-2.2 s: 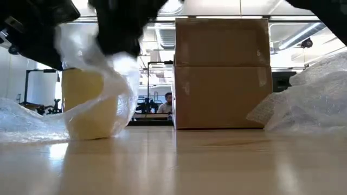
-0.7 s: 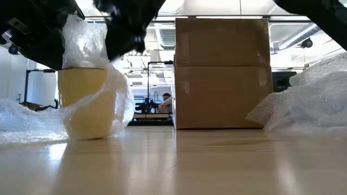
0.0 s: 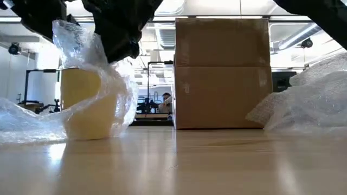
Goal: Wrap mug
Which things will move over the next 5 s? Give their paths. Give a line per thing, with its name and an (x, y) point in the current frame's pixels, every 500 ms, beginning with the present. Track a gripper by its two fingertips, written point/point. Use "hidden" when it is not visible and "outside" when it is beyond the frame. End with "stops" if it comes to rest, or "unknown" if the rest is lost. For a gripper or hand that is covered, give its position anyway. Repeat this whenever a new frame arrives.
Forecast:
bubble wrap sheet: (72, 96) (72, 96) (72, 94) (73, 95) (72, 98) (70, 102) (68, 103) (66, 104) (66, 102) (66, 104) (66, 105)
left gripper: (76, 56)/(88, 38) (68, 73)/(76, 64) (62, 74)/(69, 67) (64, 73)/(72, 67) (70, 63)/(77, 56) (76, 53)/(82, 46) (83, 56)/(91, 47) (61, 73)/(79, 56) (68, 70)/(82, 56) (86, 65)/(93, 56) (88, 65)/(93, 58)
right gripper: (105, 64)/(110, 66) (105, 65)/(110, 67) (83, 36)/(88, 40) (86, 33)/(91, 37) (89, 53)/(95, 56) (92, 72)/(100, 75) (90, 76)/(97, 79) (88, 73)/(96, 76) (90, 61)/(97, 64) (90, 79)/(98, 82) (97, 77)/(103, 79)

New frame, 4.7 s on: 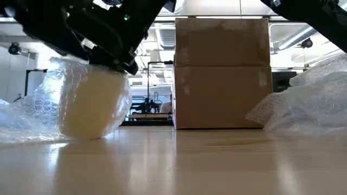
yellow mug: (92, 103) (91, 103) (90, 103) (87, 102) (85, 102) (92, 102) (111, 102) (122, 102) (127, 102) stops
bubble wrap sheet: (66, 105) (66, 105) (66, 105) (65, 106) (64, 106) (67, 106) (78, 106) (85, 109) (87, 111) stops
left gripper: (93, 63)/(98, 57) (85, 66)/(89, 59) (77, 70)/(82, 61) (65, 68)/(73, 55) (53, 67)/(64, 49) (47, 79)/(59, 59) (59, 95)/(71, 73) (64, 89)/(77, 62) (55, 87)/(71, 56) (32, 98)/(56, 63) (9, 109)/(42, 70)
right gripper: (91, 84)/(99, 87) (101, 72)/(107, 74) (98, 68)/(104, 70) (91, 62)/(97, 65) (86, 55)/(91, 58) (91, 67)/(98, 71) (104, 85)/(113, 87) (112, 78)/(119, 80) (125, 71)/(132, 73) (150, 70)/(156, 71) (175, 69)/(181, 70)

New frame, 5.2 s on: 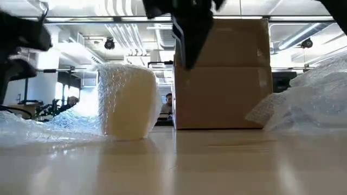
bubble wrap sheet: (87, 111) (82, 101) (77, 91) (86, 88) (95, 87) (101, 86) (104, 85) (101, 85) (101, 88) (92, 97) (81, 108)
left gripper: (0, 113)/(36, 73) (25, 86)/(48, 59) (49, 59)/(60, 45) (93, 60)/(98, 53) (123, 65)/(125, 61) (122, 61)/(125, 57) (122, 52)/(125, 49) (129, 50)/(132, 47) (133, 55)/(136, 52) (116, 55)/(119, 43) (94, 54)/(97, 31)
right gripper: (185, 68)/(190, 70) (169, 82)/(174, 84) (153, 95)/(158, 98) (157, 90)/(161, 93) (146, 76)/(150, 79) (124, 67)/(130, 70) (128, 72)/(134, 75) (128, 71)/(134, 75) (127, 71)/(134, 74) (125, 69)/(132, 72) (123, 66)/(129, 69)

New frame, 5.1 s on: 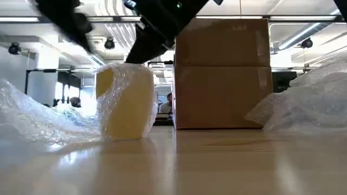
yellow mug: (125, 102) (125, 102) (125, 102) (127, 99) (127, 99) (121, 100) (116, 100) (114, 101) (123, 102) (126, 102) (127, 102)
bubble wrap sheet: (79, 111) (82, 111) (84, 112) (92, 85) (99, 73) (93, 73) (87, 74) (83, 77) (92, 81) (104, 89) (105, 87)
left gripper: (90, 54)/(93, 29) (45, 82)/(53, 63) (0, 111)/(14, 96) (42, 44)/(54, 35) (65, 22)/(80, 11) (79, 36)/(90, 25) (90, 49)/(98, 37) (91, 52)/(98, 42) (92, 54)/(100, 43) (94, 65)/(104, 56) (90, 58)/(111, 56)
right gripper: (123, 66)/(128, 69) (123, 68)/(130, 71) (124, 70)/(131, 73) (125, 70)/(132, 73) (121, 68)/(128, 72) (111, 66)/(117, 70) (102, 64)/(109, 68) (104, 59)/(110, 63) (107, 38)/(112, 43) (105, 70)/(114, 75) (110, 73)/(119, 78)

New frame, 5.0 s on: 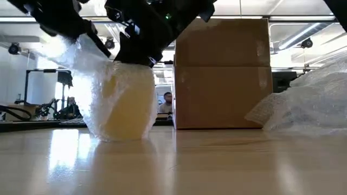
yellow mug: (127, 102) (128, 102) (132, 102) (141, 102) (144, 102) (144, 102) (144, 102) (146, 102) stops
bubble wrap sheet: (105, 87) (103, 90) (116, 89) (130, 87) (134, 90) (136, 95) (136, 95) (139, 96) (146, 100) stops
left gripper: (90, 58)/(111, 56) (49, 74)/(59, 56) (84, 74)/(89, 58) (104, 70)/(109, 61) (105, 69)/(111, 59) (105, 66)/(113, 54) (104, 67)/(113, 54) (98, 74)/(104, 64) (94, 80)/(97, 76) (119, 71)/(126, 64) (118, 71)/(128, 62)
right gripper: (110, 73)/(119, 78) (111, 73)/(120, 78) (120, 76)/(129, 80) (137, 68)/(144, 71) (144, 66)/(150, 68) (144, 81)/(152, 83) (133, 62)/(139, 64) (133, 63)/(140, 66) (145, 85)/(153, 87) (145, 80)/(153, 82) (136, 68)/(143, 70)

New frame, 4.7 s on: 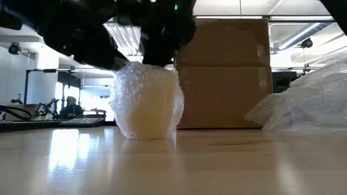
yellow mug: (149, 102) (148, 102) (162, 102) (161, 102) (153, 101) stops
bubble wrap sheet: (146, 100) (145, 100) (160, 100) (159, 100) (151, 98) (146, 96) (147, 96) stops
left gripper: (120, 71)/(130, 62) (117, 72)/(127, 62) (140, 66)/(144, 62) (132, 71)/(136, 68) (123, 60)/(127, 56) (115, 52)/(122, 45) (116, 51)/(125, 44) (122, 56)/(127, 52) (120, 63)/(126, 58) (121, 69)/(129, 59) (119, 74)/(125, 65)
right gripper: (145, 77)/(153, 79) (131, 62)/(137, 64) (156, 87)/(164, 88) (155, 87)/(163, 89) (147, 68)/(155, 70) (145, 55)/(152, 58) (148, 62)/(155, 64) (149, 75)/(158, 77) (150, 75)/(159, 77) (151, 60)/(158, 61) (149, 67)/(156, 69)

